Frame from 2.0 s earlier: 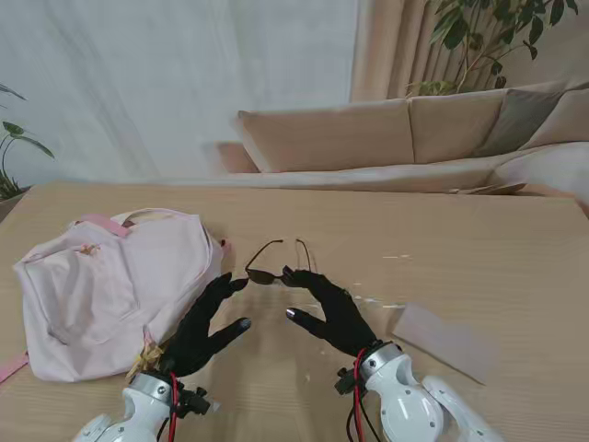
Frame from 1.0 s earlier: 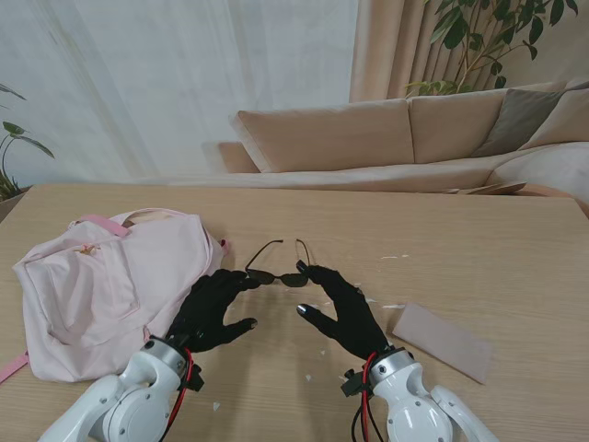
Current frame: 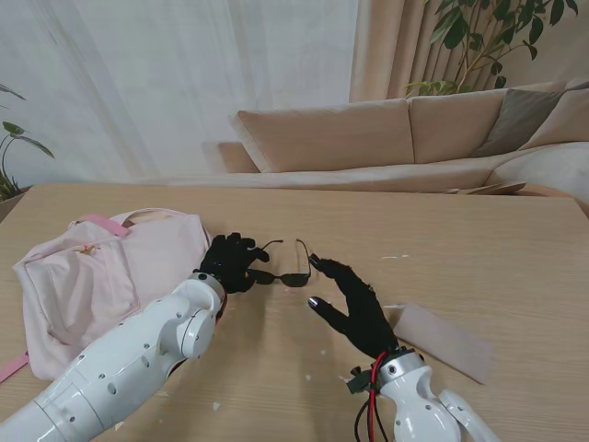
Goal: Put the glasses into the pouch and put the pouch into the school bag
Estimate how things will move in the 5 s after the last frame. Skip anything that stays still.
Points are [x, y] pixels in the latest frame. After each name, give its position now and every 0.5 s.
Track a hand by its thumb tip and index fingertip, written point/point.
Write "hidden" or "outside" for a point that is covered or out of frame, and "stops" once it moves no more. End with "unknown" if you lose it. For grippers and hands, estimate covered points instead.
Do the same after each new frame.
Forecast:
left robot hand: [254, 279]/[268, 259] [259, 278]/[264, 269] [260, 276]/[266, 267] [258, 272]/[264, 263] [255, 275]/[259, 267] [255, 282]/[258, 274] [257, 284]/[259, 276] stops
right robot hand: [310, 301]/[311, 258] [311, 299]/[312, 257] [312, 298]/[313, 257] [323, 294]/[326, 258] [330, 279]/[334, 264] [315, 269]/[320, 264] [310, 263]/[318, 263] [306, 262]/[314, 262] [298, 263]/[305, 260] [295, 268]/[298, 257] [298, 286]/[302, 258]

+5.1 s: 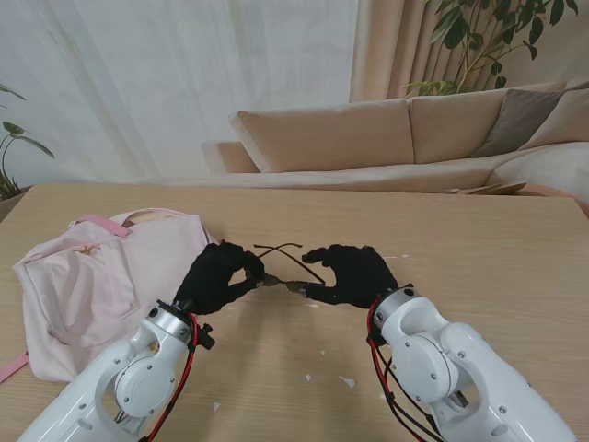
black sunglasses: [285, 271] [285, 272] [286, 271] [287, 268] [288, 266] [290, 266] [292, 265] [286, 269] [277, 275] [275, 274] [272, 270]
left robot hand: [260, 282]/[263, 274] [260, 281]/[263, 274] [262, 279]/[265, 273] [264, 280]/[267, 269] [265, 282]/[268, 265] [260, 282]/[269, 262] [254, 280]/[264, 245] [257, 282]/[268, 245] [262, 283]/[273, 253] [263, 283]/[267, 269] [261, 283]/[262, 270]
right robot hand: [299, 290]/[304, 259] [301, 293]/[298, 267] [299, 293]/[295, 271] [301, 290]/[299, 275] [302, 287]/[305, 277] [306, 285]/[310, 276] [309, 280]/[313, 270] [303, 284]/[306, 271] [295, 289]/[297, 274] [294, 288]/[296, 274] [297, 286]/[298, 266]

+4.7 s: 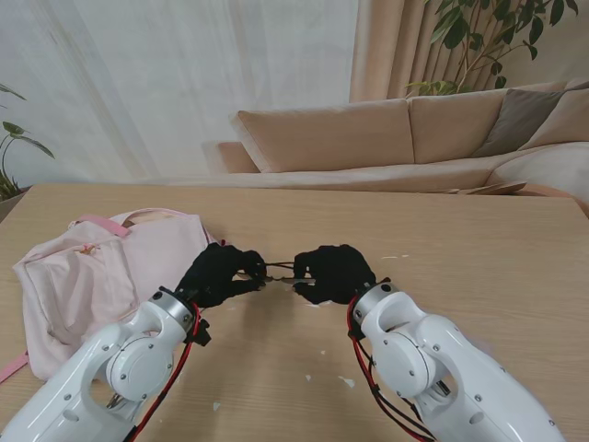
black sunglasses: [274, 274] [271, 267] [270, 265] [273, 270] [279, 278] [279, 278] [279, 281] [277, 279] [275, 278] [276, 282] [279, 285]
left robot hand: [263, 284]/[265, 274] [260, 282]/[259, 268] [258, 282]/[256, 266] [258, 285]/[257, 269] [263, 293]/[263, 275] [263, 289]/[265, 271] [262, 286]/[263, 275] [259, 285]/[258, 273] [256, 284]/[255, 272] [257, 286]/[256, 274] [259, 289]/[259, 277]
right robot hand: [294, 287]/[297, 274] [300, 284]/[298, 259] [302, 285]/[295, 248] [297, 291]/[286, 241] [295, 286]/[291, 269] [297, 286]/[296, 272] [295, 287]/[297, 274] [305, 287]/[307, 255] [330, 294]/[331, 251] [380, 315]/[381, 279] [397, 338]/[402, 291]

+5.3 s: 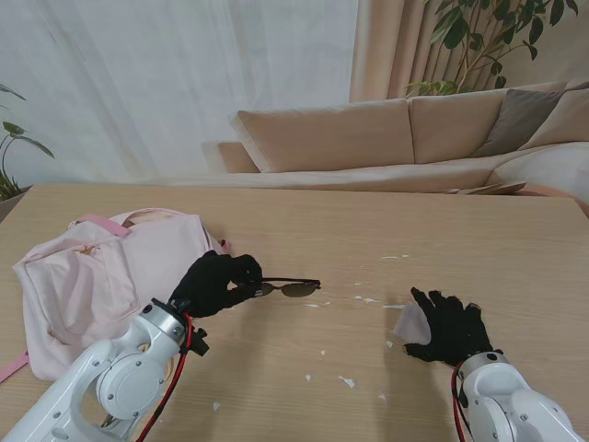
black sunglasses: [281, 286] [282, 288] [283, 288] [281, 288] [280, 287] [276, 285] [263, 283] [252, 285] [256, 287] [258, 286] [261, 286]
pale pink glasses pouch: [443, 343] [443, 343] [443, 343] [440, 338] [437, 331] [418, 311] [377, 284] [348, 271] [343, 271] stops
left robot hand: [260, 291]/[260, 278] [261, 292]/[262, 279] [262, 292]/[263, 279] [262, 292]/[262, 279] [261, 291]/[261, 278] [256, 289]/[256, 276] [243, 287]/[242, 274] [233, 289]/[230, 275] [237, 290]/[233, 277] [240, 288]/[236, 276] [243, 287]/[239, 276]
right robot hand: [405, 348]/[412, 290] [410, 355]/[423, 297] [404, 353]/[419, 304] [405, 343]/[416, 302] [410, 335]/[415, 296] [393, 318]/[395, 278] [353, 296]/[349, 254] [326, 286]/[318, 245] [322, 287]/[313, 247] [321, 289]/[312, 248] [319, 291]/[308, 250]

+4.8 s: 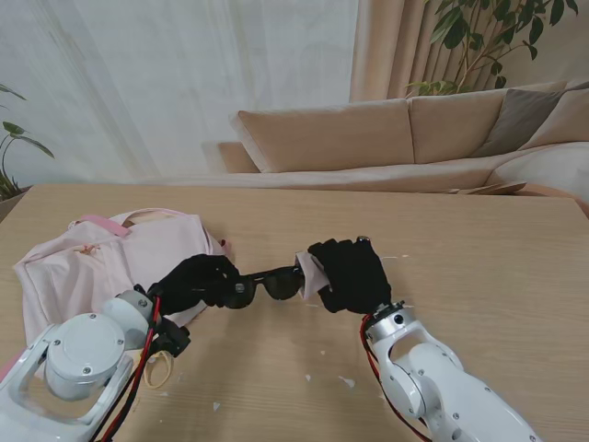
black sunglasses: [260, 286] [261, 285] [265, 282] [266, 279] [269, 279] [273, 277] [281, 272] [291, 274] [295, 272] stops
pale pink glasses pouch: [341, 273] [338, 274] [328, 275] [320, 275] [312, 277] [310, 276] [316, 272] [312, 274] [309, 273] stops
left robot hand: [242, 287]/[238, 276] [244, 285]/[239, 274] [248, 279]/[242, 270] [252, 274]/[245, 266] [256, 275]/[248, 267] [255, 275]/[248, 267] [248, 274]/[242, 265] [258, 276]/[252, 268] [262, 273]/[255, 268] stops
right robot hand: [319, 290]/[309, 249] [318, 293]/[306, 252] [310, 294]/[297, 254] [300, 295]/[288, 254] [289, 296]/[280, 254] [286, 294]/[278, 252] [293, 289]/[285, 248] [289, 293]/[281, 251] [285, 292]/[277, 250] stops

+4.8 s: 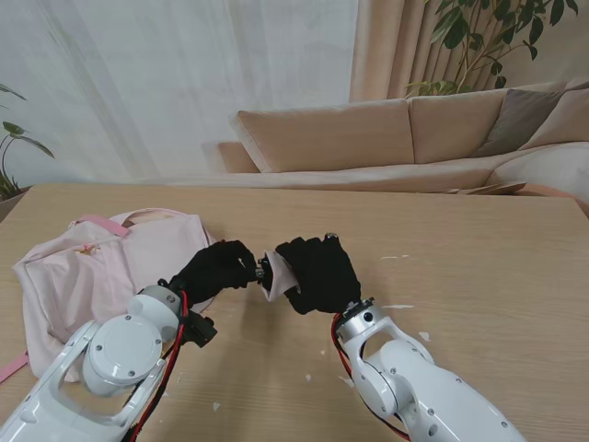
pale pink glasses pouch: [308, 273] [303, 275] [303, 275] [316, 274] [331, 275] [344, 277] [351, 278] [355, 277] [359, 274] [361, 274] [364, 278]
pink school bag: [116, 293] [116, 293] [116, 293] [116, 293] [116, 293] [116, 293] [117, 293] [153, 302] [166, 313] stops
left robot hand: [262, 273]/[254, 268] [259, 273]/[253, 259] [257, 273]/[254, 250] [252, 277]/[248, 246] [227, 285]/[221, 248] [205, 287]/[197, 253] [194, 286]/[194, 263] [228, 320]/[233, 303] [234, 357]/[236, 336] [257, 321]/[239, 283] [258, 299]/[242, 268]
right robot hand: [286, 292]/[277, 249] [282, 293]/[272, 251] [281, 293]/[272, 251] [293, 289]/[288, 246] [308, 288]/[308, 244] [321, 289]/[322, 245] [327, 290]/[329, 246] [331, 288]/[334, 244] [334, 286]/[337, 242] [336, 286]/[339, 241] [340, 290]/[343, 245]

